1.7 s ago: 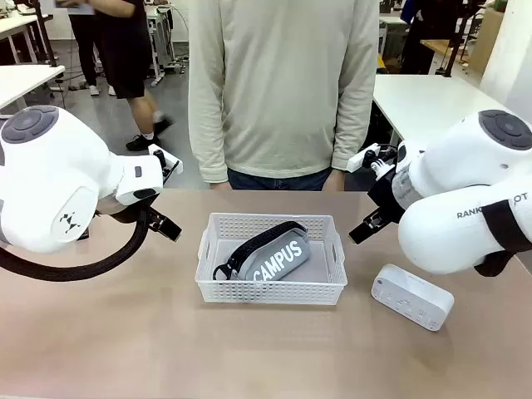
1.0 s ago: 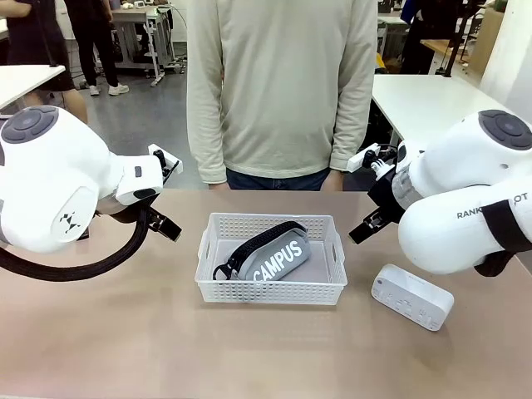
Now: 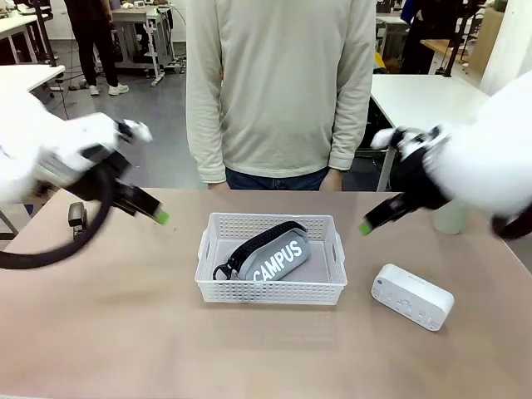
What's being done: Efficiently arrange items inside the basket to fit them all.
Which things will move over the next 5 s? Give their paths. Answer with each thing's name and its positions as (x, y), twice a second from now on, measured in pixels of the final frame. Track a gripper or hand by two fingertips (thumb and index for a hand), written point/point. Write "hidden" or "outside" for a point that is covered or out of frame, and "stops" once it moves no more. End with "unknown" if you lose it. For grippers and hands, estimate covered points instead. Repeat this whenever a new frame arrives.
gray zippered pencil pouch: (270, 254) (285, 253) (299, 252) (313, 251) stops
hand on the left: (231, 204)/(224, 215) (261, 213)/(254, 230) (291, 222)/(284, 244) (322, 230)/(314, 259) (320, 251)/(317, 278) (234, 167)/(231, 175) (215, 199)/(209, 209) (205, 207)/(199, 217) (207, 208)/(201, 218) (219, 206)/(212, 217) (239, 205)/(232, 215)
hand on the right: (319, 196)/(325, 208) (316, 198)/(323, 208) (313, 200)/(321, 208) (309, 202)/(319, 209) (308, 219)/(318, 229) (308, 173)/(313, 177) (297, 192)/(303, 203) (304, 196)/(309, 207) (302, 197)/(308, 208) (310, 198)/(316, 209) (329, 198)/(334, 209)
robot's left gripper: (167, 223)/(140, 214) outside outside outside outside stops
robot's right gripper: (389, 221)/(360, 232) (530, 188)/(509, 162) outside outside outside outside outside outside (462, 274)/(429, 266) (448, 274)/(418, 277) (435, 259)/(400, 267)

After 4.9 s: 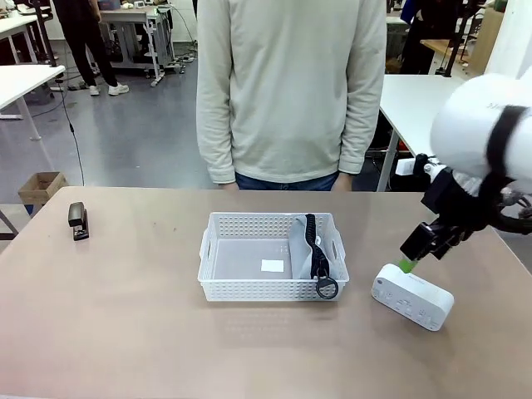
white power strip: (412, 297) (412, 297) (412, 297) (412, 297) (412, 297) (412, 297) (412, 297) (411, 297) (409, 298) (420, 290) (453, 257)
hand on the left: (240, 204)/(234, 215) (234, 205)/(227, 216) (227, 205)/(220, 216) stops
hand on the right: (330, 198)/(335, 209) (325, 199)/(331, 210) (320, 200)/(326, 211) (318, 200)/(324, 211) (319, 199)/(325, 210) (318, 199)/(323, 210) (318, 199)/(323, 210) (318, 199)/(324, 210) (319, 199)/(324, 210) (320, 199)/(325, 209) (321, 195)/(327, 205)
robot's right gripper: (434, 259)/(402, 270) (433, 267)/(393, 268) (428, 274)/(389, 275) (418, 270)/(388, 285) (413, 277)/(390, 299) (419, 281)/(398, 305) (420, 300)/(400, 323) (416, 304)/(404, 315) (412, 302)/(400, 313) (417, 297)/(403, 306) (461, 271)/(437, 267)

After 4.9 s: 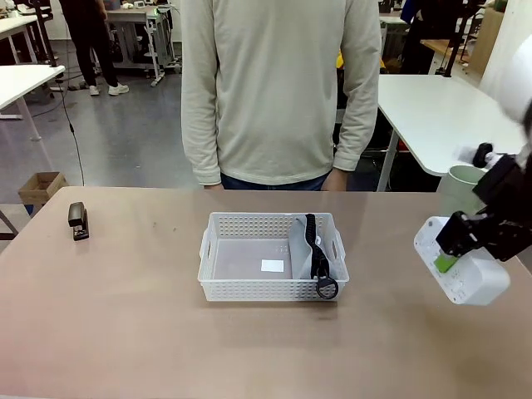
white power strip: (461, 261) (417, 241) (373, 220) (301, 227) (271, 230) (267, 242) (261, 259) stops
hand on the left: (225, 206)/(219, 217) (226, 206)/(219, 217) (226, 206)/(219, 217) (225, 206)/(219, 216) (226, 206)/(220, 217) (227, 206)/(220, 217) (227, 206)/(220, 217) (227, 206)/(220, 217) (227, 206)/(220, 217) (229, 199)/(222, 209) (236, 200)/(227, 214)
hand on the right: (321, 195)/(327, 205) (321, 195)/(327, 205) (322, 195)/(327, 205) outside outside outside outside outside outside outside (290, 204)/(298, 216)
robot's right gripper: (461, 274)/(437, 270) (458, 276)/(435, 272) (367, 226)/(348, 234) (284, 228)/(267, 238) (279, 233)/(262, 242) (269, 248)/(252, 256) (268, 264)/(252, 272) (269, 261)/(251, 271) (271, 250)/(242, 264) (292, 235)/(264, 242) (401, 222)/(392, 201)

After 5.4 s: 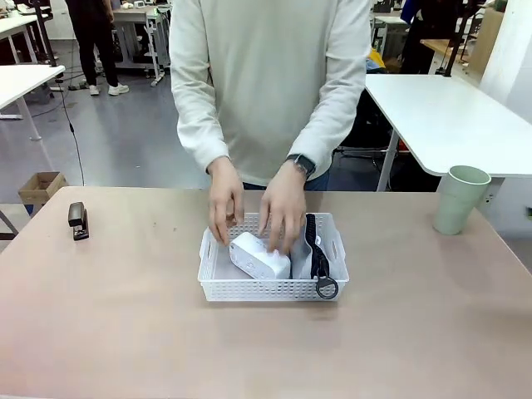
white power strip: (260, 260) (283, 255) stops
hand on the left: (240, 223)/(227, 244) (271, 224)/(266, 239) (266, 190)/(262, 208) (218, 185)/(211, 189) (211, 203)/(205, 213) (204, 208)/(197, 217) (209, 207)/(202, 216) (221, 205)/(214, 216) (230, 204)/(224, 214) (236, 203)/(229, 214) (236, 203)/(229, 214)
hand on the right: (260, 234)/(270, 251) (269, 239)/(278, 266) (268, 205)/(285, 221) (295, 172)/(301, 179) (292, 194)/(298, 204) (298, 198)/(304, 209) (303, 198)/(308, 209) (315, 198)/(321, 209) (321, 197)/(327, 208) stops
robot's left gripper: outside outside outside outside outside outside outside outside outside (34, 179)/outside (60, 192)/(22, 184)
robot's right gripper: (518, 210)/outside (500, 211)/(520, 168) stops

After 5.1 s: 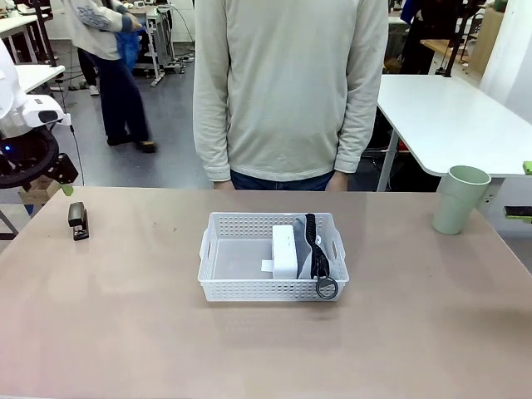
black stapler: (79, 221) (79, 221) (79, 221) (79, 221) (79, 221) (78, 221) (75, 222) (73, 222) (70, 222) (14, 196) hidden
hand on the left: (236, 203)/(229, 214) (234, 203)/(228, 214) (234, 203)/(227, 214) (232, 202)/(225, 213) (231, 202)/(225, 213) (232, 201)/(225, 212) (231, 199)/(224, 211) (230, 197)/(224, 209) (227, 196)/(220, 208) (226, 199)/(220, 210) (227, 201)/(220, 212)
hand on the right: (324, 196)/(330, 208) (322, 196)/(327, 208) (321, 196)/(327, 208) (320, 195)/(326, 207) (319, 195)/(325, 207) (317, 195)/(323, 207) (315, 194)/(321, 206) (313, 192)/(319, 205) (312, 193)/(318, 205) (314, 195)/(320, 207) (316, 197)/(322, 208)
robot's left gripper: (68, 194)/(29, 189) (74, 193)/(35, 192) (84, 214)/(47, 214) (88, 216)/(51, 220) (94, 212)/(56, 221) (96, 220)/(58, 230) (85, 226)/(71, 230) (77, 225)/(76, 225) (80, 224)/(65, 226) (36, 202)/(20, 203) outside

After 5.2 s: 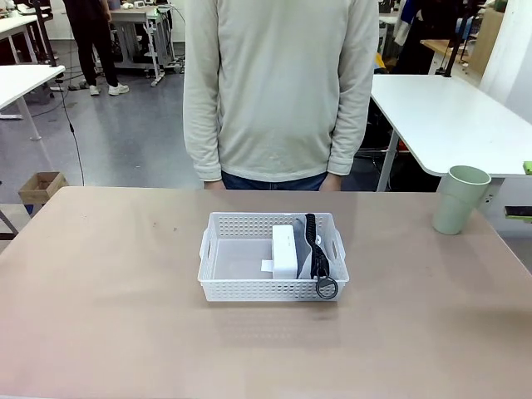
black stapler: hidden hidden (200, 200) (201, 204) (216, 218) (246, 259) (246, 256) (245, 253) (245, 255) (247, 258) (248, 263)
robot's left gripper: outside (39, 146)/(27, 143) (209, 196)/(200, 188) (212, 208)/(204, 200) (226, 226)/(218, 218) (255, 267)/(246, 260) (252, 258)/(242, 251) (255, 258)/(245, 251) (254, 262)/(243, 256) (261, 263)/(235, 247) (261, 249)/(234, 233)

